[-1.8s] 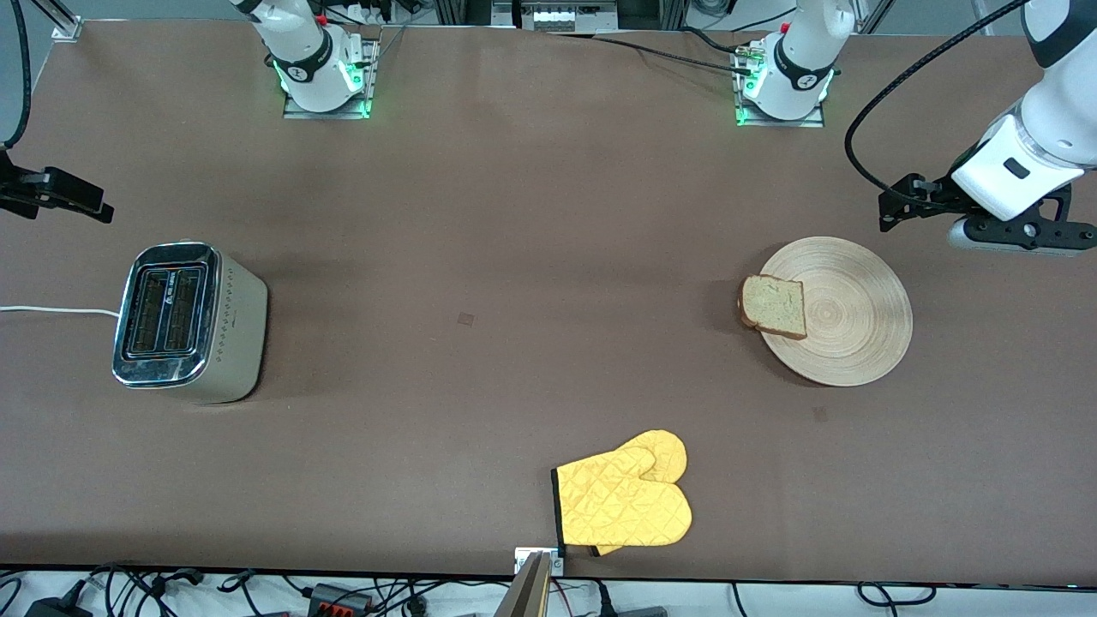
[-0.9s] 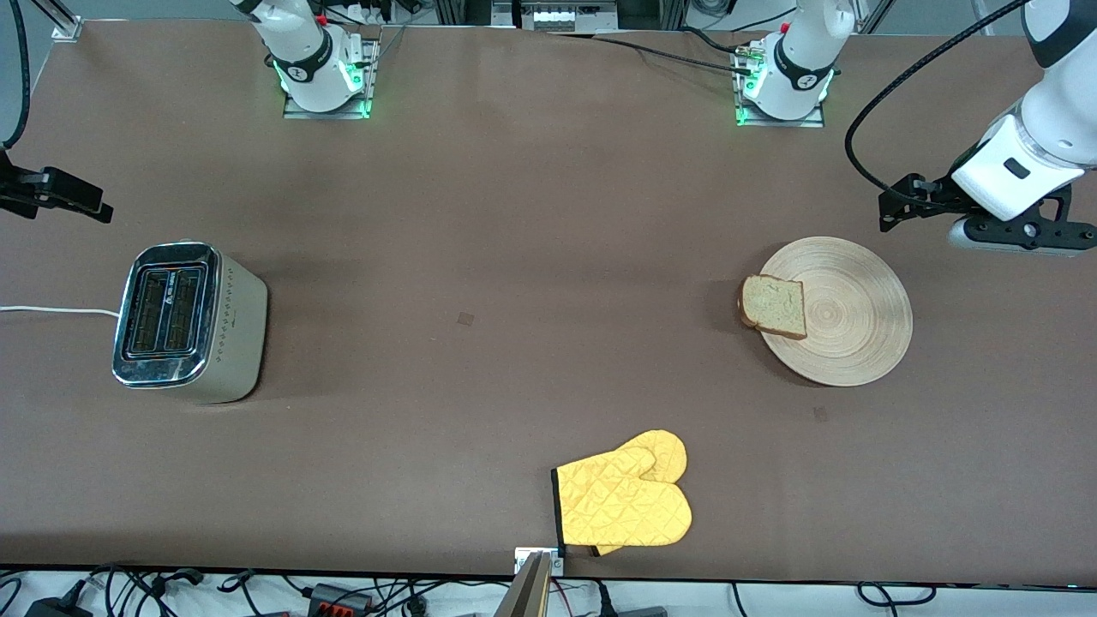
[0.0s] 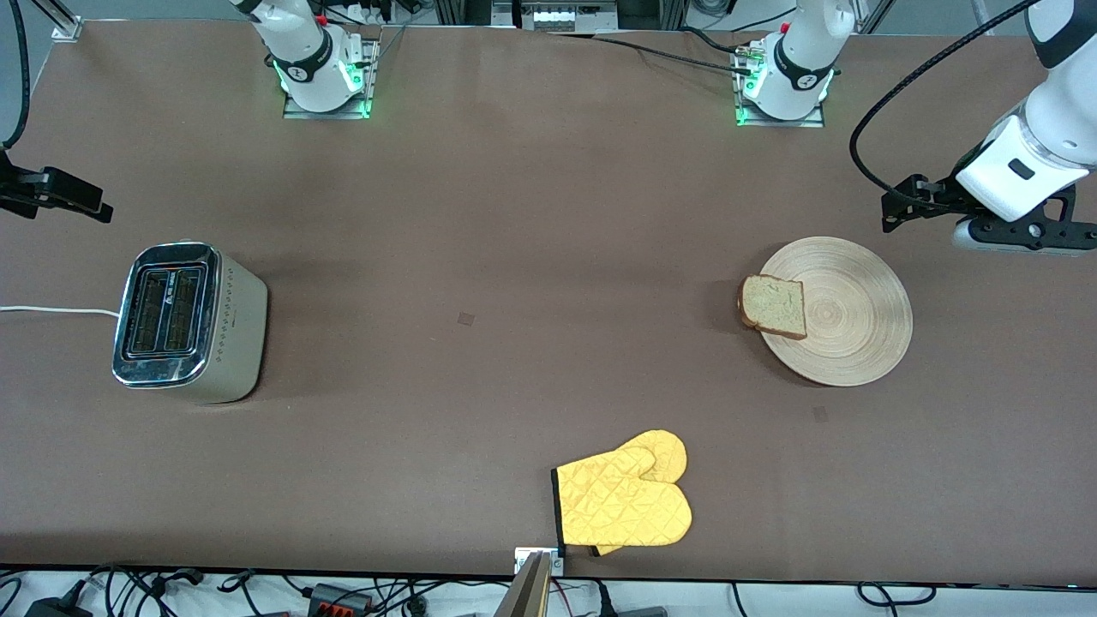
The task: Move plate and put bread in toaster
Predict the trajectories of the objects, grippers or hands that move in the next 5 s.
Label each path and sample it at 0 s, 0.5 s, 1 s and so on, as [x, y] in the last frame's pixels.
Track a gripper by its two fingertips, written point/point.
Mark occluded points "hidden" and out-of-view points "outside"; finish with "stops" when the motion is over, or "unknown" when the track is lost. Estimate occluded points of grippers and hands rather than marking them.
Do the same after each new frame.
round wooden plate: [835, 310] [835, 310] [835, 310] [835, 310] [835, 310] [835, 310] [835, 310] [834, 310] [801, 312] [721, 322] [607, 327]
slice of bread: [773, 307] [773, 307] [773, 307] [773, 307] [773, 307] [773, 307] [773, 307] [771, 306] [737, 303] [659, 308] [546, 315]
robot's left gripper: [887, 226]/[954, 231] [881, 228]/[946, 232] [916, 255]/[960, 251] [940, 289]/[963, 292] [939, 298]/[949, 305] [916, 305]/[921, 311] [895, 305]/[898, 312] [889, 307]/[889, 308] [863, 311]/[863, 312] [785, 325]/[785, 327] [664, 328]/[665, 329]

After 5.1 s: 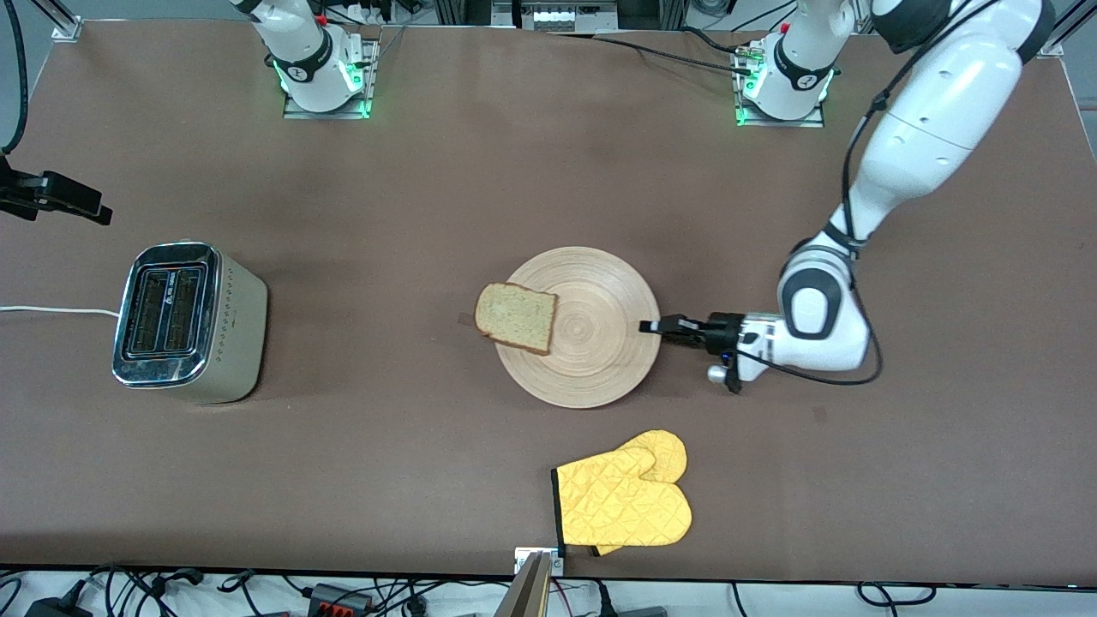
round wooden plate: [578, 327] [550, 322] [537, 319] stops
slice of bread: [516, 317] [491, 314] [478, 312] stops
robot's left gripper: [641, 327]/[642, 328] [595, 315]/[600, 318] [622, 318]/[641, 331] [720, 304]/[745, 327] [782, 282]/[825, 309] [807, 214]/[868, 236] [906, 241]/[977, 250] [912, 220]/[983, 227] [907, 219]/[977, 225] stops
robot's right gripper: [38, 213]/[105, 218] [37, 213]/[105, 218] [36, 213]/[104, 218] [34, 212]/[101, 218] [53, 217]/[118, 221] [103, 239]/[165, 238] [243, 282]/[287, 280] [337, 285]/[373, 281] [383, 275]/[409, 261] [404, 298]/[423, 281] [427, 309]/[446, 291]

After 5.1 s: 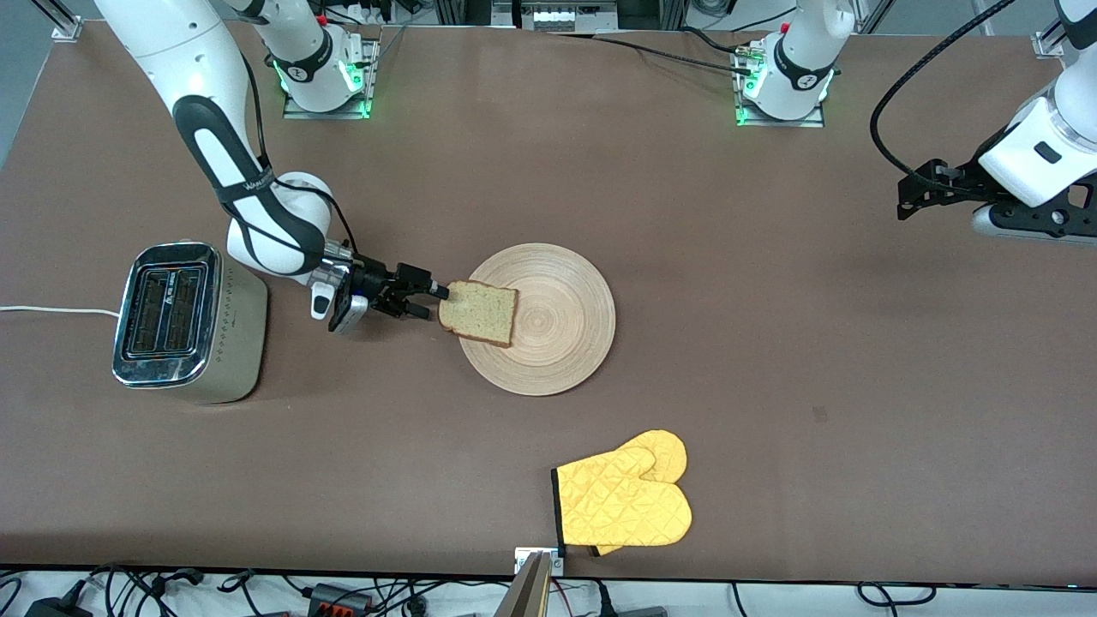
slice of bread: [478, 312] [478, 312] [478, 312] [477, 314] [473, 322] [469, 329] [438, 321] [362, 281] [231, 252] [161, 268] [146, 284]
robot's right gripper: [429, 313]/[448, 295] [435, 321]/[451, 307] [437, 322]/[452, 309] [445, 320]/[454, 313] [450, 319]/[452, 318] [443, 333]/[445, 332] [420, 332]/[422, 331] [334, 294]/[338, 294] [203, 263]/[209, 264] [127, 283]/[133, 283] [119, 299]/[126, 298]

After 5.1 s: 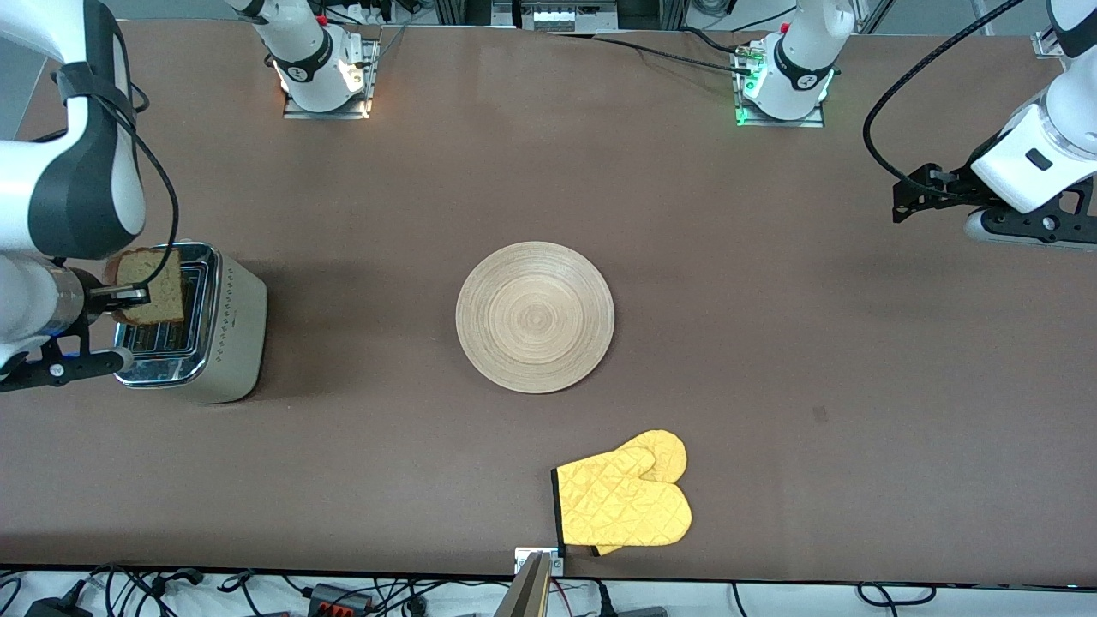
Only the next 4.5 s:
slice of bread: [146, 286] [148, 295] [159, 305] [168, 308] [175, 306] stops
robot's right gripper: [119, 300]/[126, 299] [120, 308]/[126, 308] [137, 321]/[143, 320] [148, 330]/[155, 328] [145, 332]/[182, 326] [119, 305]/[183, 294] [78, 269]/[147, 260] [76, 275]/[146, 265] [55, 270]/[128, 263] [65, 244]/[132, 237]

